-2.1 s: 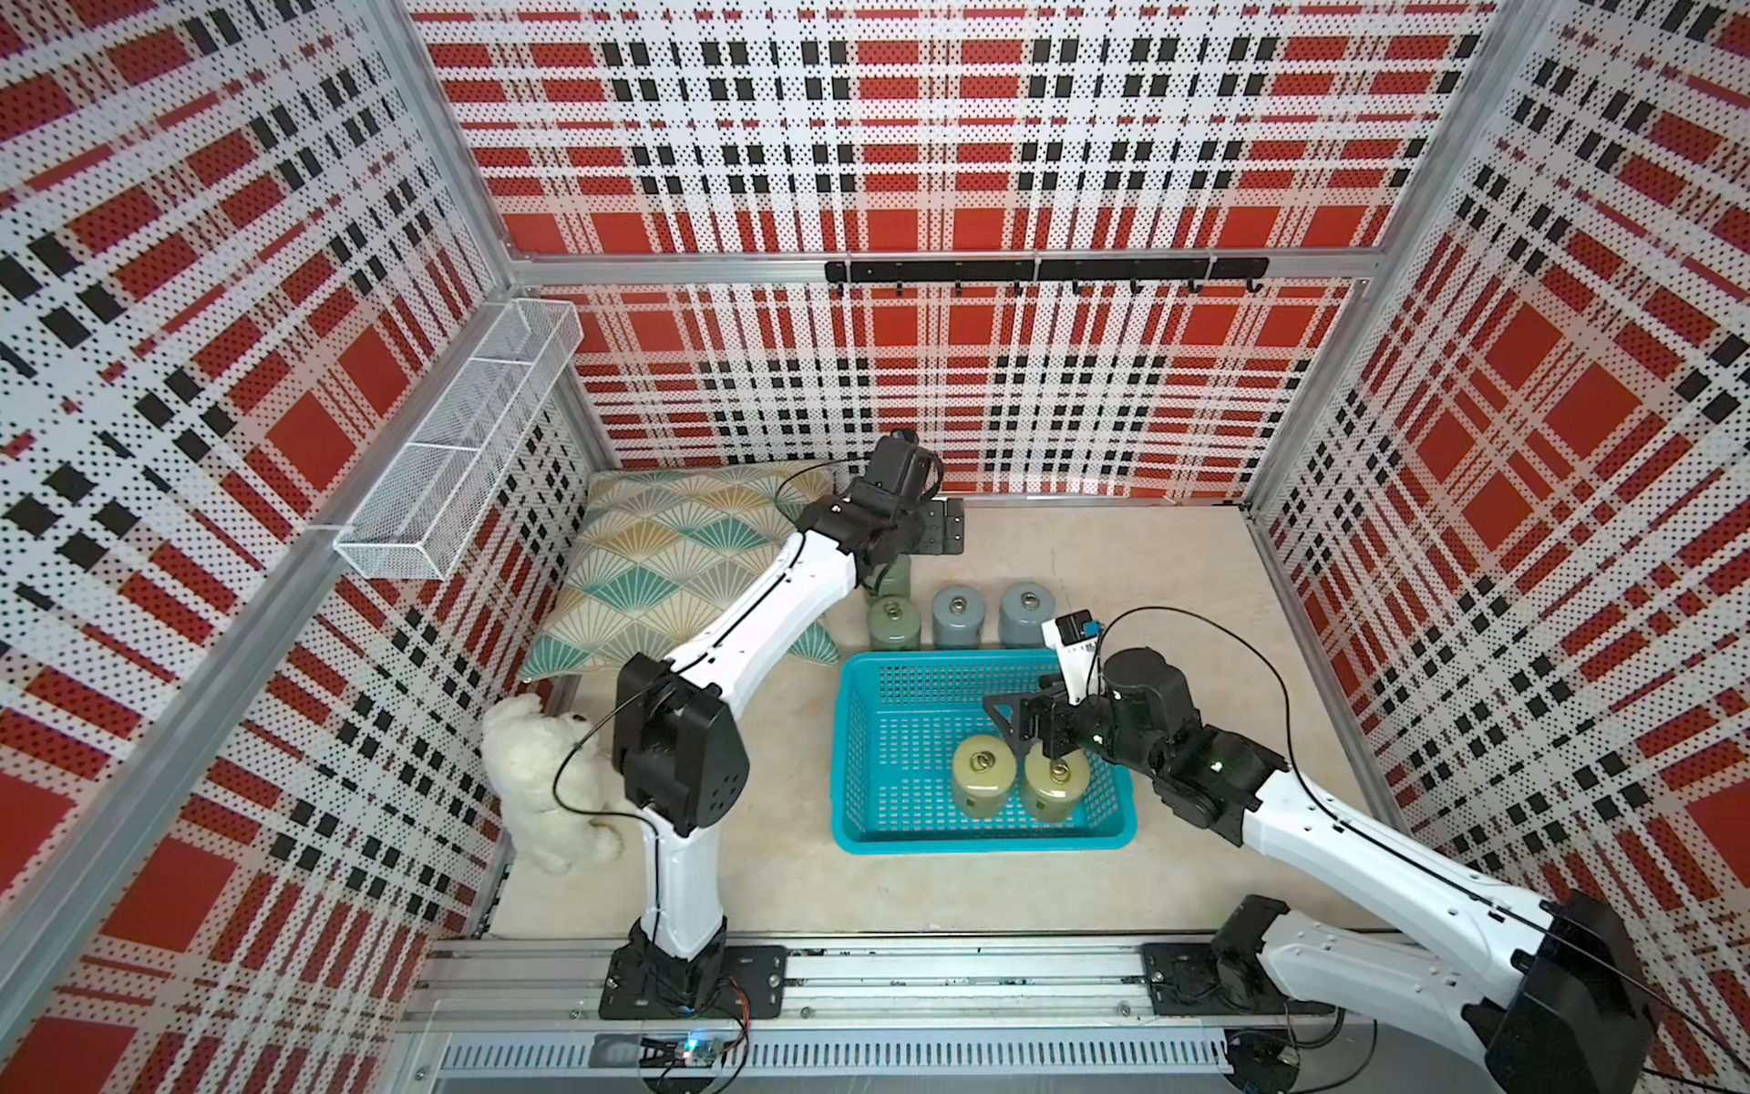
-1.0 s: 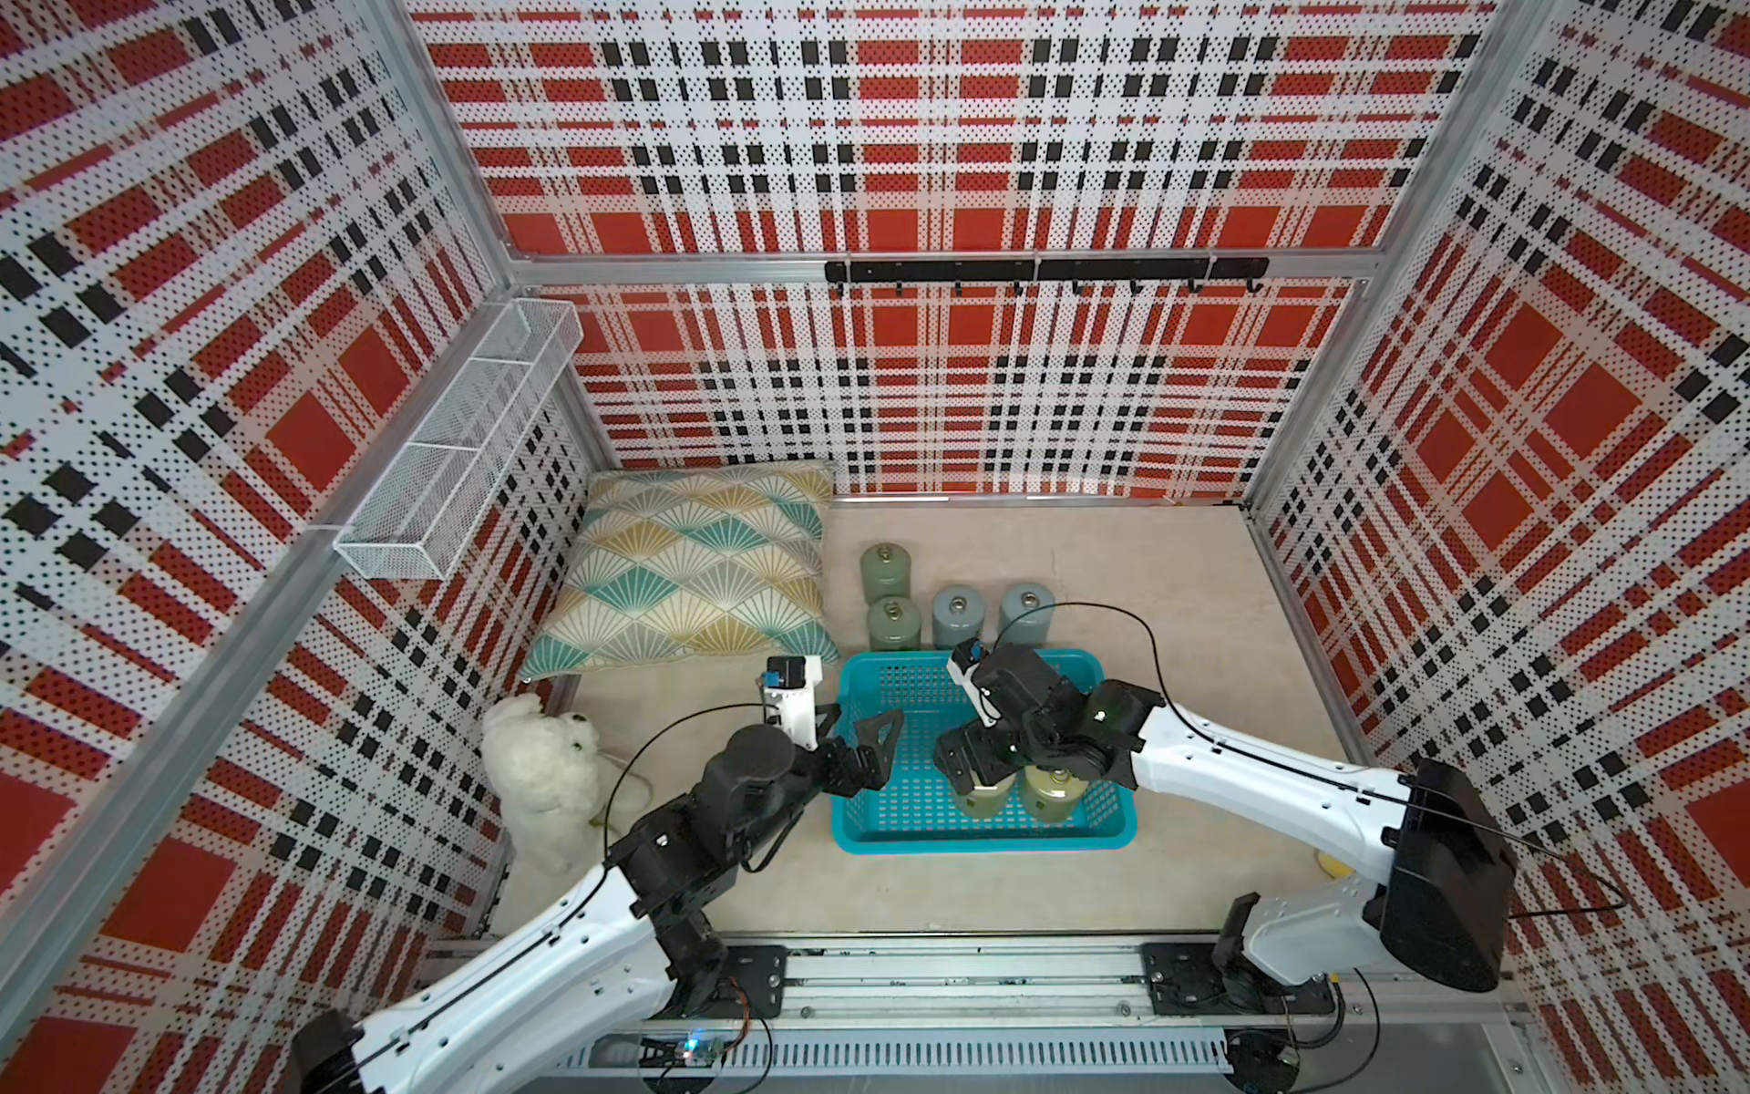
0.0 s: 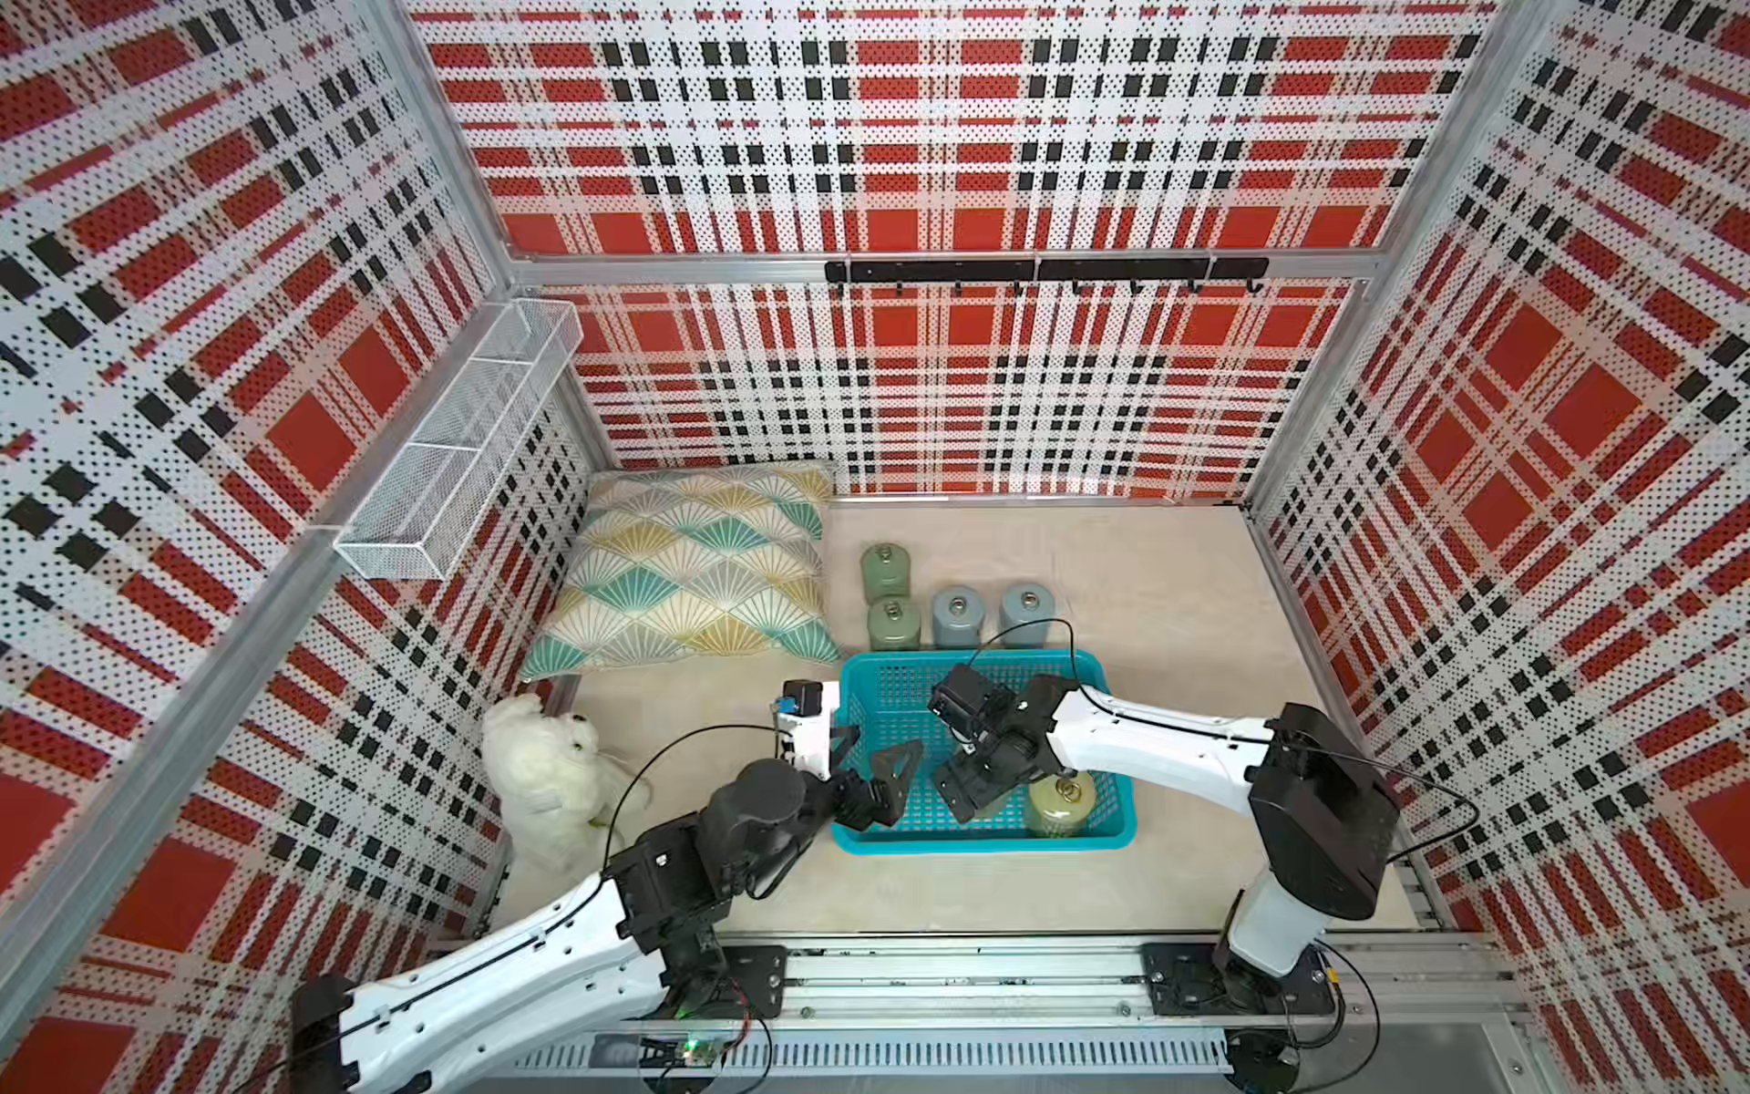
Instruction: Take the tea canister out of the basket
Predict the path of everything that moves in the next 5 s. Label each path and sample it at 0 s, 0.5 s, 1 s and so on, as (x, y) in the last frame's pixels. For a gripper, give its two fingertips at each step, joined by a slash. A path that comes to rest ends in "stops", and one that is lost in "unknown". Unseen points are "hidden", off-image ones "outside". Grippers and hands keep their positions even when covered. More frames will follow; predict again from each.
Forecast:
yellow-green tea canister: (984, 782) (987, 785) (984, 728) (979, 659) (976, 574) (994, 555) (976, 566) (960, 565) stops
robot's left gripper: (858, 730)/(920, 746) (853, 729)/(916, 743) (842, 725)/(906, 737) (832, 716)/(895, 723) (834, 712)/(897, 719) (845, 718)/(908, 724) stops
robot's right gripper: (950, 801)/(1008, 762) (957, 799)/(1006, 764) (950, 771)/(1002, 736) (950, 655)/(1008, 634) (954, 566)/(1010, 558) (970, 554)/(1023, 552) (953, 565)/(1002, 563) (935, 576)/(984, 571) stops

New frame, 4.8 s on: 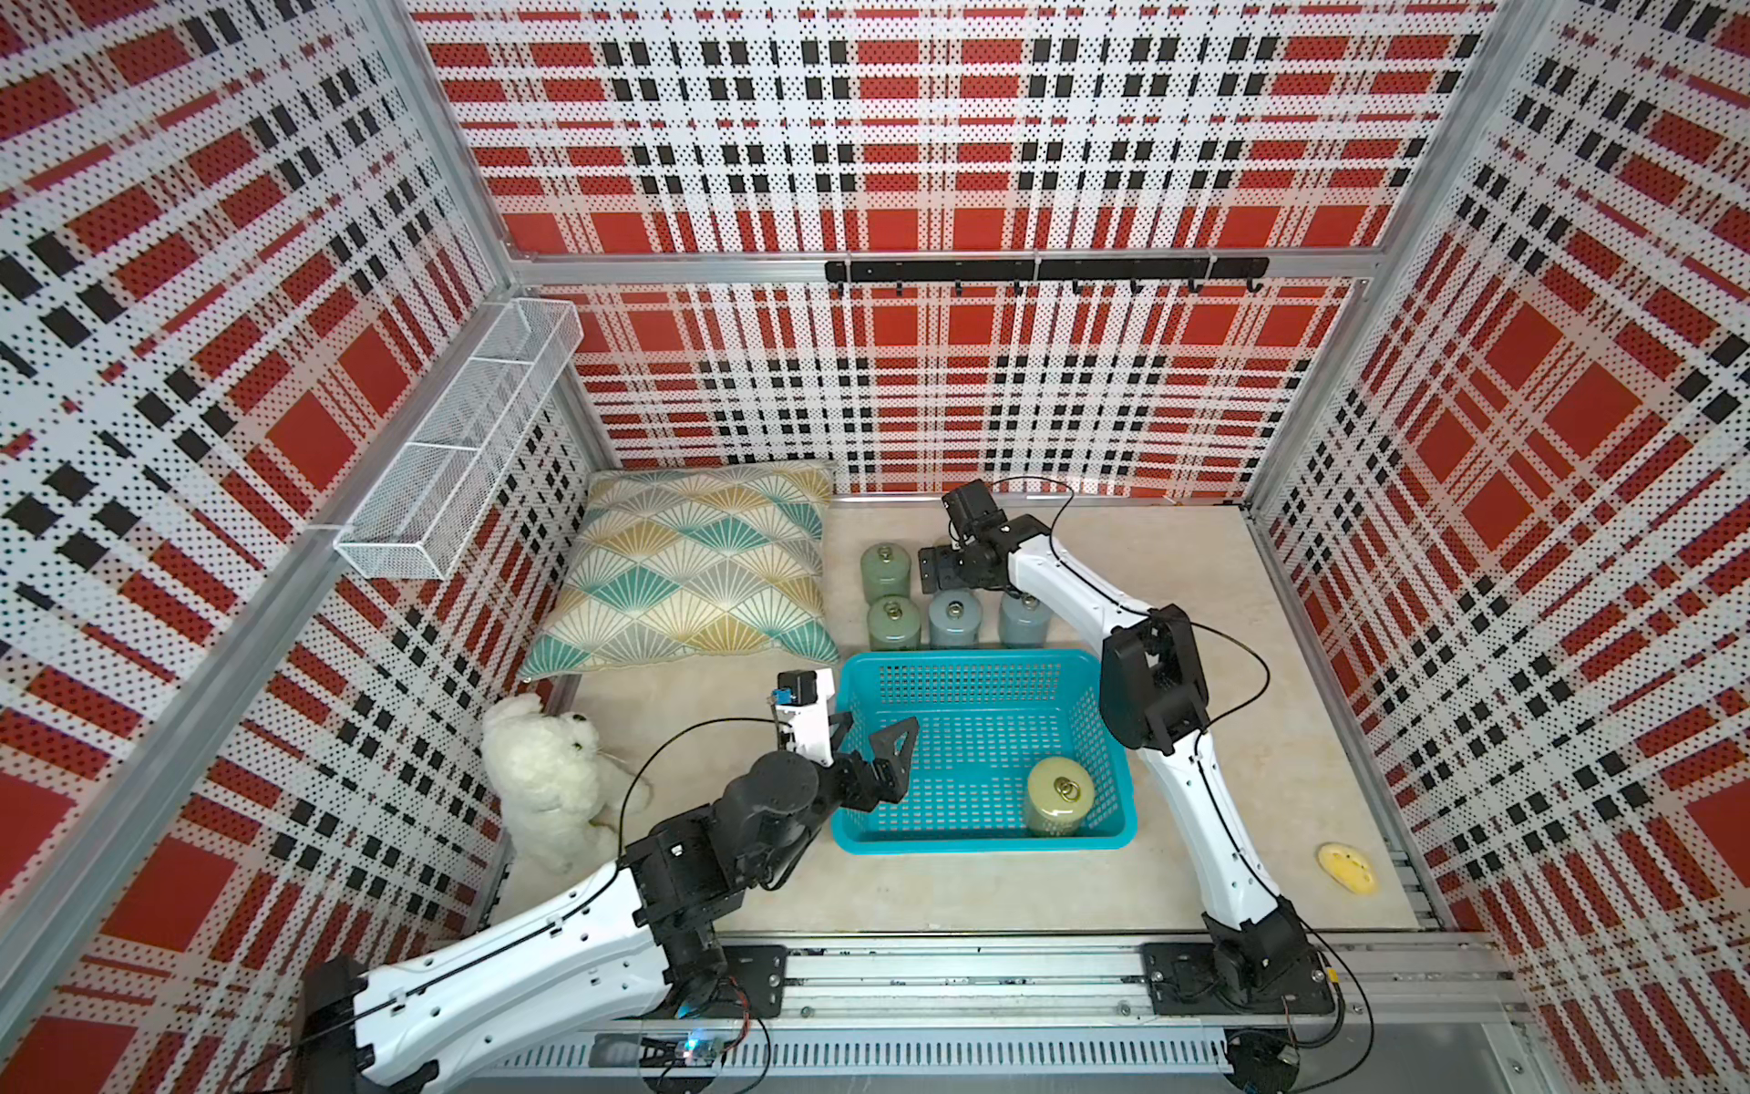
yellow-green tea canister: (1061, 796) (1061, 796) (1061, 796) (1061, 796) (1061, 796) (1056, 796) (1050, 796) (1040, 761) (1031, 697) (1026, 603) (1037, 558)
robot's left gripper: (850, 717)/(916, 724) (863, 718)/(927, 729) (897, 725)/(959, 746) (909, 727)/(971, 752) (911, 727)/(972, 754) (911, 727)/(972, 754) (909, 727)/(970, 754) (909, 727)/(970, 753) (907, 720)/(968, 746) (911, 708)/(970, 735) (911, 705)/(968, 731)
robot's right gripper: (924, 575)/(980, 570) (935, 523)/(996, 521) (964, 612)/(1031, 604) (1011, 724)/(1080, 711) (1026, 798)/(1097, 780) (1024, 818)/(1094, 800) (1023, 819)/(1082, 801) (1019, 800)/(1078, 779) (996, 703)/(1057, 684) (1004, 616)/(1063, 607) (1018, 552)/(1077, 551)

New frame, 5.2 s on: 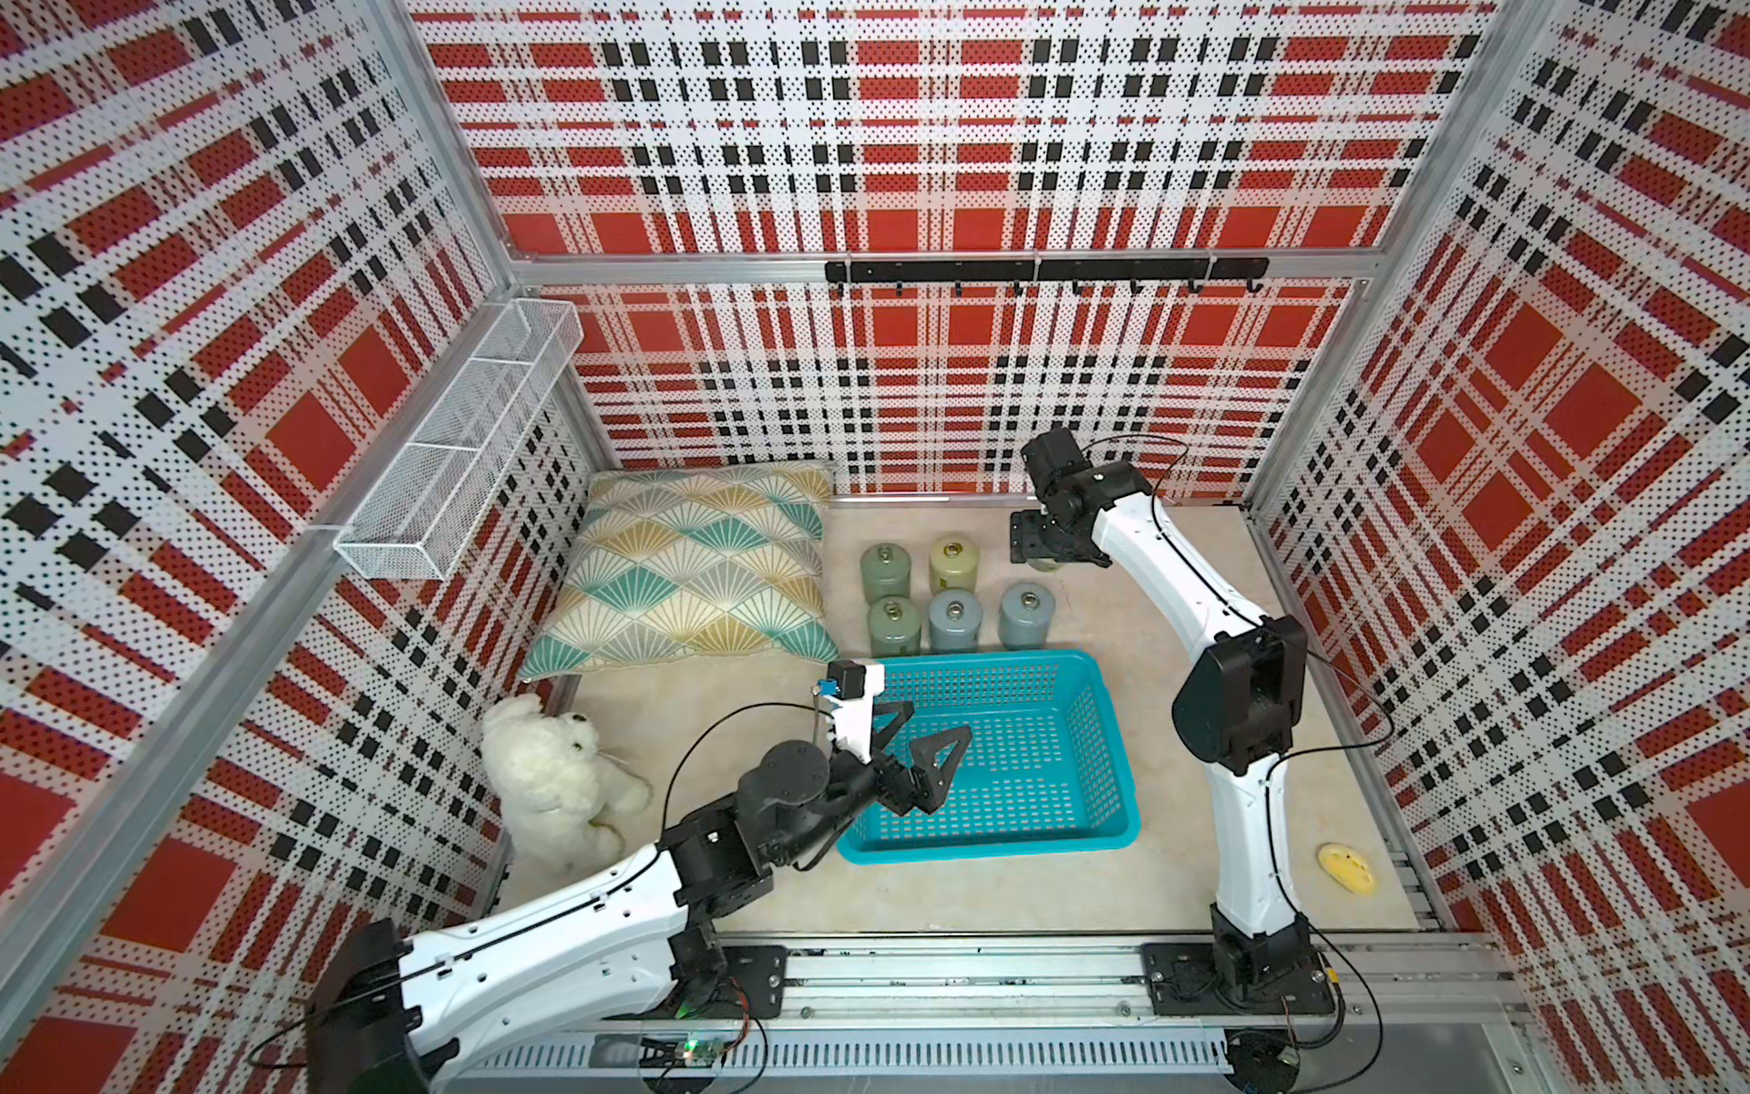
robot's left gripper: (910, 706)/(968, 731) (909, 713)/(966, 734) (914, 720)/(973, 741) (915, 721)/(975, 742) (913, 718)/(973, 739) (894, 702)/(954, 715) (798, 645)/(855, 622) (697, 631)/(754, 590) (628, 668)/(691, 626) (632, 670)/(698, 635) (658, 662)/(727, 642)
robot's right gripper: (1024, 546)/(1081, 548) (1012, 566)/(1064, 568) (1002, 581)/(1052, 583) (997, 580)/(1049, 582) (983, 574)/(1040, 578) (991, 550)/(1050, 556) (1044, 563)/(1109, 570) (1108, 595)/(1182, 603) (1184, 622)/(1258, 644) (1157, 645)/(1228, 656) (1155, 637)/(1226, 647)

